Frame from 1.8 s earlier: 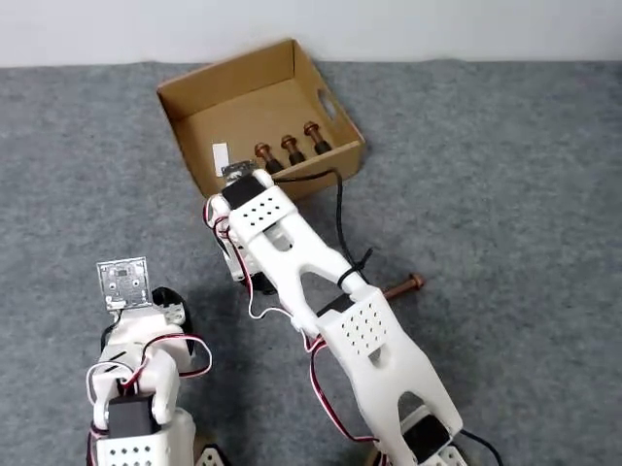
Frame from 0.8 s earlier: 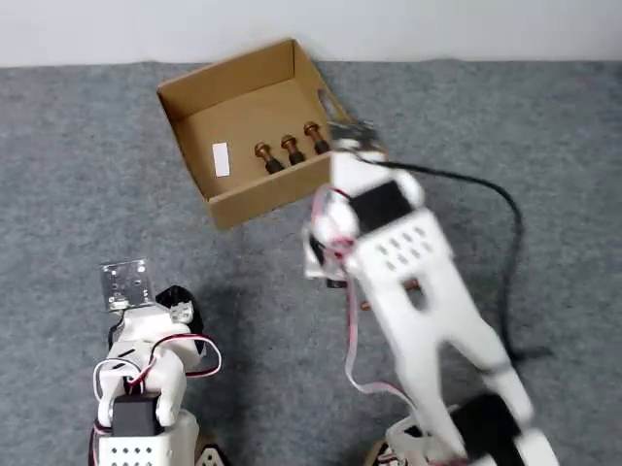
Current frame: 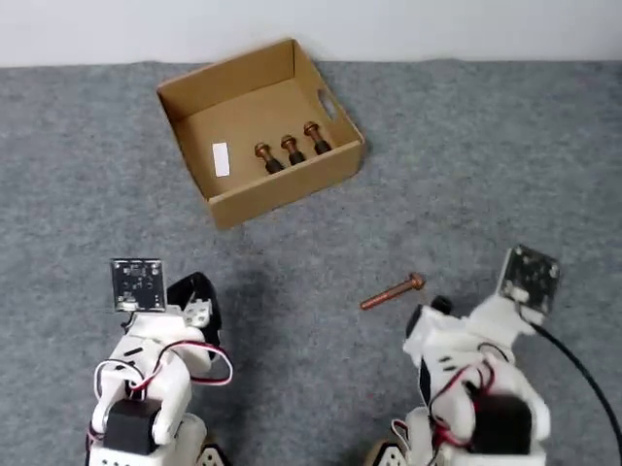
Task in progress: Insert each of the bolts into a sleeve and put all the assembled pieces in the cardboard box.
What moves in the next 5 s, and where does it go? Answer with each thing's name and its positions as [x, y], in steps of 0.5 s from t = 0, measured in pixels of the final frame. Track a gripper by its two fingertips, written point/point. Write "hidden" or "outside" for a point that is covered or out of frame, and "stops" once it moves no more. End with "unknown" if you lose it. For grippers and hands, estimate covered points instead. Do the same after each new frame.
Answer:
copper bolt: [394, 291] [394, 291] [394, 291] [394, 291] [394, 291] [394, 289] hidden hidden [210, 282] [195, 283] [268, 290]
black sleeve: [438, 311] [454, 315] [464, 316] [490, 322] [494, 322] [493, 322] [483, 321] [447, 319] [411, 317] [355, 330] [322, 348]
left gripper: [192, 277]/[200, 276] [250, 260]/[261, 262] [339, 248]/[354, 259] [393, 265]/[408, 281] [391, 279]/[403, 295] [400, 276]/[406, 285] [417, 233]/[424, 241] [314, 251]/[323, 257] [211, 269]/[222, 274] [187, 267]/[204, 272] [254, 274]/[271, 279]
right gripper: [424, 310]/[446, 318] [440, 310]/[463, 323] [450, 310]/[473, 323] [476, 313]/[498, 330] [479, 314]/[501, 331] [478, 314]/[500, 331] [468, 314]/[490, 329] [432, 315]/[456, 326] [396, 316]/[421, 323] [342, 336]/[365, 332] [310, 357]/[332, 346]

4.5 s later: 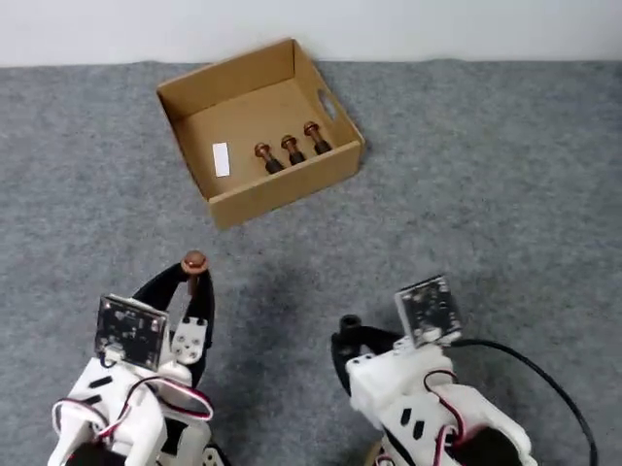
copper bolt: [194, 283] [273, 290] [296, 301] [302, 304] [300, 305] [307, 305] [307, 323] [307, 340] [314, 346] [324, 344] [346, 332]
black sleeve: [351, 331] [320, 349] [314, 350] [310, 350] [310, 350] [310, 351] [310, 354] [310, 356] [316, 354] [326, 349] [346, 336]
left gripper: [186, 267]/[203, 272] [259, 275]/[276, 280] [284, 281]/[301, 288] [291, 282]/[308, 289] [290, 283]/[307, 290] [298, 284]/[315, 290] [298, 301]/[319, 312] [298, 317]/[322, 334] [270, 312]/[292, 326] [225, 293]/[238, 298] [195, 301]/[203, 301]
right gripper: [338, 337]/[362, 333] [308, 358]/[329, 347] [302, 360]/[324, 346] [298, 361]/[320, 346] [298, 361]/[320, 346] [298, 361]/[320, 346] [298, 362]/[320, 346] [298, 362]/[321, 346] [304, 358]/[327, 343] [312, 350]/[336, 337] [332, 335]/[357, 325]

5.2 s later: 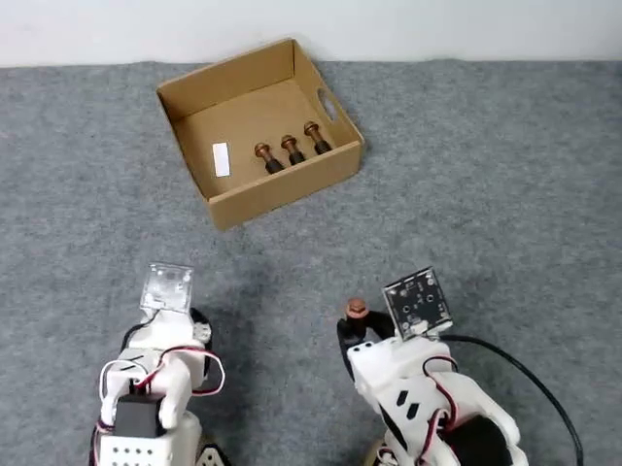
copper bolt: [358, 324] [392, 310] [383, 214] [293, 105] hidden hidden hidden [283, 141] stops
black sleeve: [358, 329] [391, 315] [383, 221] [294, 111] hidden hidden hidden [286, 156] stops
assembled bolt and sleeve: [295, 154] [295, 154] [295, 154] hidden hidden hidden hidden [310, 149] stops
right gripper: [343, 326]/[368, 318] [376, 309]/[402, 308] [363, 216]/[394, 216] [281, 110]/[302, 104] [276, 133]/[297, 127] [276, 150]/[298, 143] [304, 152]/[329, 146] [378, 216]/[400, 213] [424, 300]/[441, 300] [426, 323]/[437, 322] [424, 333]/[432, 333]

